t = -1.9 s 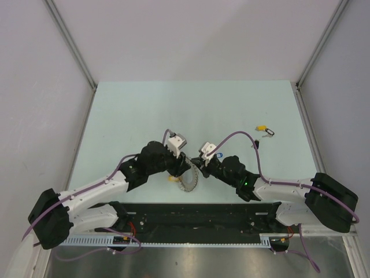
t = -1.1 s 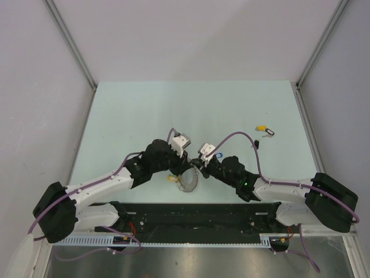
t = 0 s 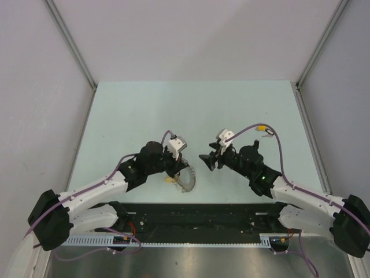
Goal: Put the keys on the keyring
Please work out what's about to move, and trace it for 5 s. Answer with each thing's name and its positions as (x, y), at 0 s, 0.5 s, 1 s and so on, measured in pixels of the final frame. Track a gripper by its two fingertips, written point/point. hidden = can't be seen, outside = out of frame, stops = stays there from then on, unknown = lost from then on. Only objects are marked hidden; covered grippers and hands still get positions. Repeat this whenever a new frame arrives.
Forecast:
large metal keyring with wire loops: (186, 177) (184, 178) (183, 178) (183, 178) (182, 179) (182, 179) (182, 179) (182, 179) (182, 179) (181, 178) (191, 161)
key with blue tag: hidden (217, 158) (217, 158) (217, 158) (218, 158) (218, 159) (218, 160) (219, 160) (219, 160) (218, 157) (210, 140)
robot's left gripper: (186, 165)/(186, 165) (185, 165)/(185, 165) (185, 165)/(185, 165) (185, 165)/(185, 165) (184, 167)/(184, 167) (183, 167)/(183, 167) (183, 167)/(183, 167) (183, 167)/(183, 167) (183, 167)/(183, 167) (183, 168)/(183, 168) (186, 150)/(186, 150)
robot's right gripper: (200, 155)/(209, 144) (215, 155)/(223, 152) (214, 154)/(218, 153) (213, 141)/(217, 140) (215, 148)/(218, 147) (211, 154)/(214, 153) (213, 156)/(216, 155) (212, 157)/(213, 156) (214, 158)/(215, 157) (214, 155)/(214, 155) (212, 136)/(212, 136)

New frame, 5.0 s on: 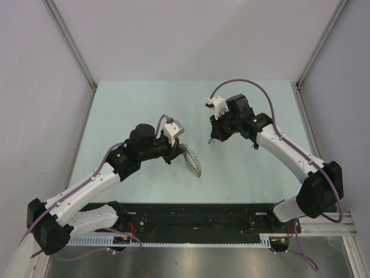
large metal keyring with wire loops: (191, 161) (187, 155) (186, 160) (189, 167) (193, 170) stops
key with blue tag: (210, 140) (209, 142) (208, 140) (206, 148) (202, 156) (199, 161) stops
robot's left gripper: (186, 149)/(186, 149) (184, 142)/(184, 142) (184, 147)/(184, 147) (188, 154)/(188, 154) (192, 159)/(192, 159) stops
robot's right gripper: (212, 136)/(212, 136) (210, 138)/(210, 138) (209, 132)/(209, 132) (206, 140)/(206, 140) (203, 153)/(203, 153) (198, 156)/(198, 156) stops

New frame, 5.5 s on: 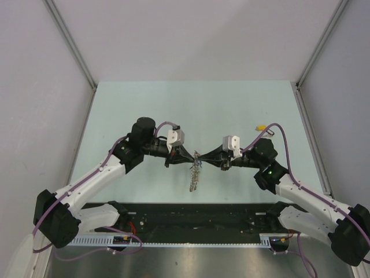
robot's right gripper: (198, 157)/(198, 157) (197, 157)/(197, 157) (197, 157)/(197, 157) (197, 157)/(197, 157) (196, 157)/(196, 157) (195, 157)/(195, 157) (192, 158)/(192, 158) (189, 159)/(189, 159) (192, 159)/(193, 152) (196, 160)/(197, 154) (194, 157)/(194, 157)

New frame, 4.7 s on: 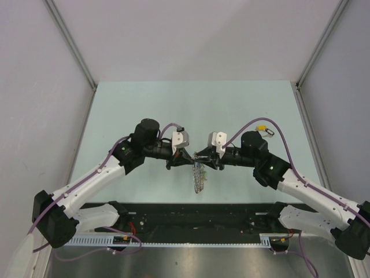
large metal keyring with wire loops: (198, 174) (198, 174) (197, 173) (196, 173) (196, 173) (196, 173) (196, 173) (196, 171) (195, 169) stops
key with blue tag: (197, 165) (198, 166) (195, 165) (195, 163) (195, 164) (195, 164) (195, 163) (194, 161) (193, 159) stops
robot's left gripper: (195, 163)/(195, 163) (194, 163)/(194, 163) (193, 162)/(193, 162) (192, 162)/(192, 162) (192, 162)/(192, 162) (192, 162)/(192, 162) (193, 162)/(193, 162) (192, 162)/(192, 162) (191, 158)/(191, 158) stops

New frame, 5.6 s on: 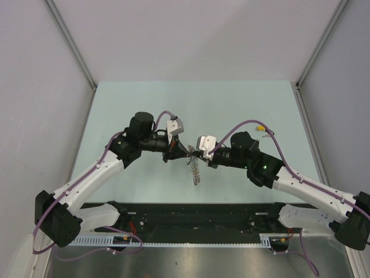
large metal keyring with wire loops: (194, 166) (195, 166) (195, 166) (195, 165) (194, 167) (189, 171) (185, 175) (188, 176) (190, 174) (191, 170) (191, 168)
key with blue tag: (193, 156) (193, 155) (193, 155) (192, 154) (193, 157) (197, 164) (201, 172) (201, 170) (196, 166) (192, 159) (191, 155)
robot's left gripper: (190, 155)/(190, 155) (190, 154)/(190, 154) (190, 154)/(190, 154) (190, 154)/(190, 154) (186, 150)/(186, 153) (180, 148)/(182, 156) (190, 158)/(189, 164) (191, 164)/(191, 164) (191, 162)/(191, 162) (187, 153)/(187, 153) (186, 154)/(186, 154)
robot's right gripper: (191, 154)/(191, 154) (192, 155)/(193, 152) (192, 155)/(192, 152) (191, 152)/(191, 152) (193, 155)/(193, 155) (194, 159)/(194, 159) (193, 161)/(193, 161) (193, 163)/(193, 163) (196, 161)/(196, 161) (195, 163)/(195, 163) (192, 163)/(194, 154)

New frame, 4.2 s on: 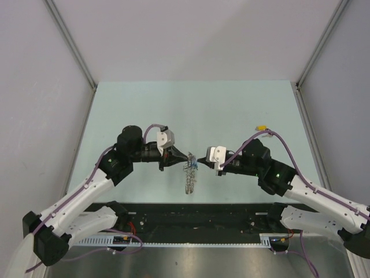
large metal keyring with wire loops: (190, 173) (192, 169) (190, 169) (186, 170) (189, 168) (191, 169) (191, 173) (189, 177) (189, 179) (192, 180) (194, 181)
key with blue tag: (194, 164) (191, 156) (191, 155) (190, 158) (191, 157) (191, 158) (195, 162) (197, 168) (199, 171) stops
robot's left gripper: (188, 158)/(188, 158) (187, 152)/(187, 152) (186, 154)/(186, 154) (187, 155)/(187, 155) (187, 154)/(187, 154) (188, 152)/(188, 152) (185, 151)/(186, 153) (186, 144)/(188, 156) (192, 157)/(192, 166) (195, 162)/(194, 167) (195, 165)/(195, 166)
robot's right gripper: (197, 160)/(197, 160) (193, 165)/(194, 160) (190, 161)/(192, 153) (188, 155)/(189, 152) (190, 154)/(190, 154) (193, 154)/(193, 154) (193, 156)/(193, 156) (194, 160)/(194, 160) (193, 164)/(193, 164) stops

